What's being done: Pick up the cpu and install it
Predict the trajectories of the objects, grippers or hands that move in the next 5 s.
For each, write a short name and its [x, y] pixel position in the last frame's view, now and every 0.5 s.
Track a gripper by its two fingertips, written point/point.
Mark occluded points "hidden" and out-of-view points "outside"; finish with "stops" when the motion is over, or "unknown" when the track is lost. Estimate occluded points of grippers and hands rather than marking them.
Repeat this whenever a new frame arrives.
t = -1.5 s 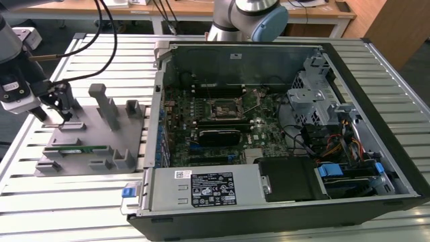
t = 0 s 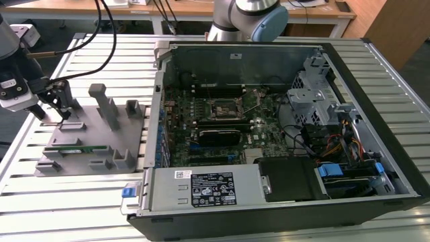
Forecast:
silver square CPU: [52, 118] [52, 117] [51, 116] [50, 114] [49, 113] [49, 112] [48, 111] [46, 109] [45, 107] [43, 105] [41, 103]
gripper: [68, 119]/[48, 120] [68, 119]/[47, 119] [67, 118]/[47, 118] [67, 117]/[46, 118] [66, 117]/[45, 117] [65, 116]/[45, 116] [64, 114]/[44, 115] [64, 113]/[43, 113] [62, 110]/[41, 111] [60, 108]/[39, 108] [58, 106]/[37, 106]

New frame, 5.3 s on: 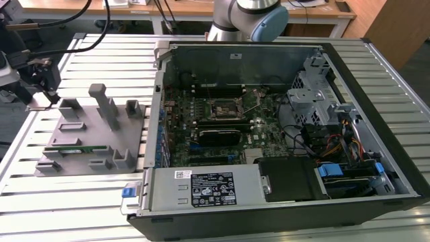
silver square CPU: [40, 101] [39, 100] [37, 98] [35, 96] [34, 94] [31, 92] [30, 90] [28, 87] [26, 85] [24, 83] [22, 81]
gripper: [58, 104]/[36, 105] [56, 103]/[34, 103] [55, 101]/[33, 102] [54, 100]/[32, 100] [53, 98]/[30, 98] [51, 95]/[28, 95] [50, 93]/[27, 93] [49, 91]/[25, 92] [47, 90]/[24, 90] [46, 87]/[22, 88] [44, 85]/[20, 85]

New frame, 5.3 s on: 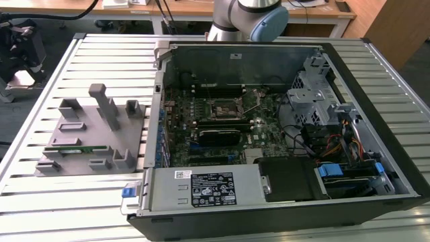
silver square CPU: [21, 79] [19, 77] [17, 74] [14, 70] [9, 65] [5, 58] [1, 52] [0, 45] hidden hidden [0, 30]
gripper: [43, 84]/[19, 84] [42, 82]/[17, 82] [40, 79]/[15, 80] [38, 75]/[12, 75] [34, 70]/[8, 70] [30, 65]/[4, 65] [25, 58]/outside [20, 51]/outside [15, 44]/outside [10, 37]/outside [13, 36]/outside

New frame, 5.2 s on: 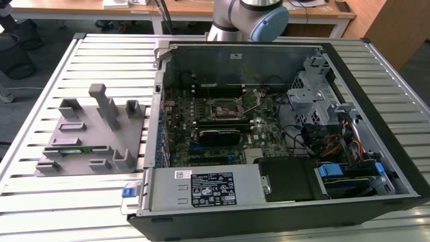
silver square CPU: [0, 30] [5, 29] [10, 29] [17, 29] [28, 29] [38, 29] [47, 30] [55, 30] [63, 30] [71, 30] [78, 30]
gripper: [16, 36]/outside [26, 36]/outside [35, 36]/[5, 36] [43, 36]/[14, 36] [54, 36]/[25, 36] [63, 36]/[35, 36] [71, 36]/[42, 36] [79, 36]/[50, 36] [85, 36]/[57, 36] [92, 37]/[64, 37] [100, 37]/[72, 37]

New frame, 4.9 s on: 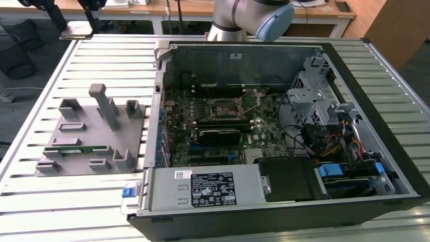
silver square CPU: [77, 30] [85, 30] [94, 30] [102, 30] [110, 30] [119, 30] [127, 30] [136, 30] [144, 30] [153, 30] [162, 30]
gripper: [99, 37]/[71, 37] [106, 37]/[78, 37] [114, 37]/[86, 37] [121, 37]/[94, 37] [129, 37]/[101, 37] [137, 37]/[109, 37] [144, 37]/[117, 37] [152, 37]/[125, 37] [161, 37]/[134, 37] [169, 37]/[142, 37] [178, 37]/[152, 37]

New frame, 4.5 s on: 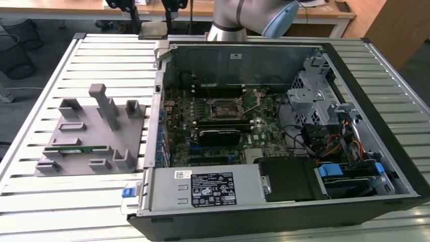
silver square CPU: [153, 30] [162, 30] [172, 30] [182, 30] [188, 29] [194, 28] [197, 27] [200, 28] [203, 30] [215, 33] [227, 35]
gripper: [169, 37]/[142, 37] [178, 37]/[152, 37] [187, 37]/[161, 37] [195, 37]/[169, 37] [201, 36]/[175, 36] [206, 35]/[181, 35] [210, 32]/[185, 32] [212, 33]/[188, 33] [215, 36]/[192, 36] [224, 39]/[201, 39] [236, 41]/[213, 41]

